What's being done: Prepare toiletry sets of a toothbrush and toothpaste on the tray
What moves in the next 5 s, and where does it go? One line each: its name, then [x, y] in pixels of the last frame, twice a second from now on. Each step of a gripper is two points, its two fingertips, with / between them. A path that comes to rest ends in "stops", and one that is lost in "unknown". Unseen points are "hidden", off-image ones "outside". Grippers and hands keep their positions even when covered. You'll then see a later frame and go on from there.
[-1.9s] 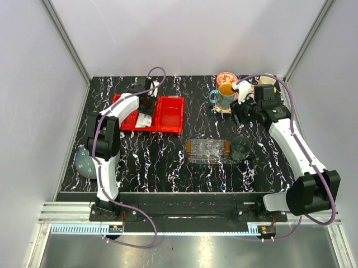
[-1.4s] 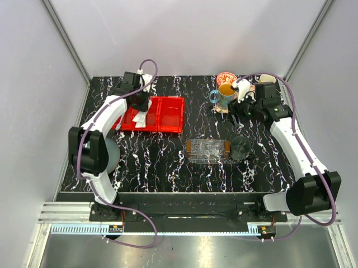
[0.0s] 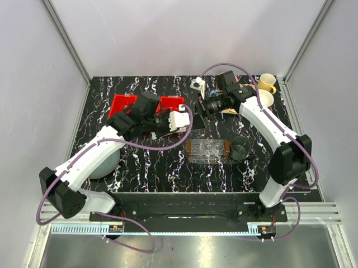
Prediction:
white toothpaste tube with red cap: [169, 131] [169, 133] [171, 133] [175, 132] [175, 125] [173, 118] [172, 112] [174, 113] [182, 121] [188, 126] [189, 125]
robot's left gripper: [176, 128]/[176, 131] [176, 131]/[177, 134] [176, 132]/[176, 135] [169, 119]/[173, 133] [145, 103]/[154, 114] [155, 104]/[162, 113] [162, 107]/[164, 111] [164, 110]/[164, 110] [174, 115]/[174, 115] [180, 122]/[180, 122] [182, 120]/[182, 120]
robot's right gripper: [187, 130]/[190, 121] [184, 137]/[186, 131] [185, 139]/[186, 136] [188, 138]/[189, 135] [189, 125]/[191, 121] [188, 122]/[189, 118] [187, 120]/[188, 116] [187, 121]/[188, 117] [187, 126]/[193, 115] [200, 125]/[210, 112] [201, 140]/[208, 128]

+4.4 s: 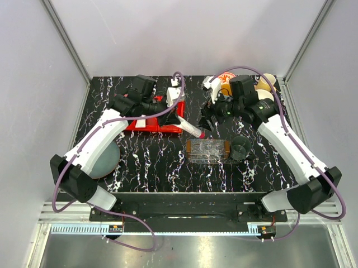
white toothpaste tube with red cap: [188, 127] [189, 125] [188, 127] [189, 123] [190, 120] [191, 116] [190, 113] [190, 113] [191, 114] [193, 121] [194, 132]
robot's left gripper: [180, 122]/[180, 122] [182, 120]/[182, 120] [183, 123]/[183, 123] [183, 123]/[183, 123] [177, 104]/[180, 114] [175, 99]/[181, 110] [179, 96]/[183, 105] [187, 103]/[188, 107] [189, 106]/[189, 108] [191, 113]/[192, 115] [195, 125]/[196, 127]
robot's right gripper: [197, 125]/[207, 112] [201, 140]/[209, 127] [197, 139]/[203, 127] [197, 137]/[198, 134] [199, 133]/[199, 133] [197, 124]/[198, 124] [196, 124]/[196, 123] [195, 123]/[195, 123] [194, 126]/[197, 120] [204, 121]/[210, 112] [223, 116]/[233, 110]

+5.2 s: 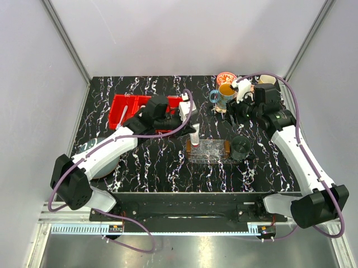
white toothpaste tube with red cap: [195, 135] [196, 137] [197, 138] [197, 139] [198, 140] [198, 140] [197, 141] stops
robot's left gripper: [196, 128]/[196, 130] [197, 131]/[198, 132] [198, 131]/[199, 133] [199, 133]/[199, 135] [200, 134]/[200, 135] [200, 135]/[200, 136] [199, 136]/[200, 137] [199, 137]/[200, 139] [200, 137]/[200, 139] [200, 137]/[201, 140] [196, 135]/[199, 146]

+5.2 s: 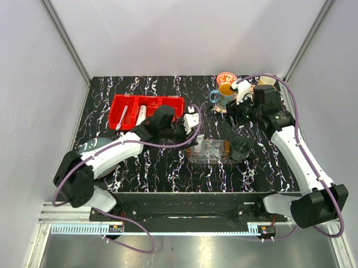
robot's left gripper: [194, 130]/[198, 143] [165, 107]/[174, 116] [143, 100]/[153, 104] [140, 106]/[150, 109] [139, 112]/[149, 115] [140, 114]/[150, 118] [144, 115]/[152, 118] [141, 115]/[151, 119] [143, 117]/[150, 120] [144, 118]/[149, 120] [143, 109]/[147, 111]

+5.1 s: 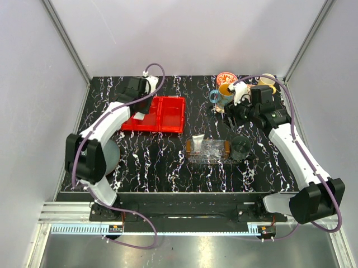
white toothpaste tube with blue cap: [143, 109] [168, 106] [182, 125] [182, 131] [180, 130] [181, 127] [184, 111] [186, 103] stops
robot's left gripper: [144, 107]/[147, 109] [162, 111]/[164, 114] [174, 127]/[175, 131] [177, 129]/[176, 132] [177, 129]/[176, 132] [177, 121]/[176, 134] [154, 98]/[165, 115] [161, 92]/[173, 103] [171, 91]/[179, 99] [175, 95]/[179, 100] [179, 98]/[182, 101]
robot's right gripper: [223, 121]/[233, 114] [214, 115]/[225, 103] [202, 127]/[208, 113] [192, 137]/[196, 123] [188, 140]/[189, 134] [191, 138]/[192, 134] [198, 123]/[201, 118] [200, 115]/[203, 110] stops

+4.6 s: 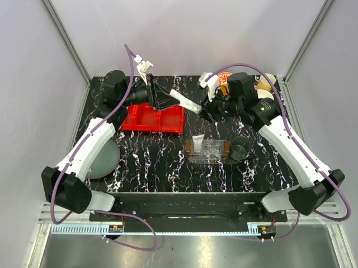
white toothpaste tube with blue cap: [187, 102] [187, 102] [188, 103] [194, 105] [208, 111] [214, 123] [212, 131] [210, 138] [210, 138] [209, 140] [209, 141]
robot's left gripper: [176, 96]/[179, 100] [180, 99]/[181, 101] [182, 101]/[182, 101] [187, 99]/[187, 99] [201, 106]/[201, 106] [214, 120]/[214, 121] [211, 129]/[211, 129] [209, 132]/[210, 132] [210, 133]/[210, 133] stops
robot's right gripper: [198, 115]/[202, 110] [198, 114]/[202, 109] [197, 117]/[202, 110] [201, 116]/[212, 102] [235, 100]/[253, 91] [253, 107]/[272, 103] [253, 107]/[272, 104] [252, 108]/[271, 105] stops

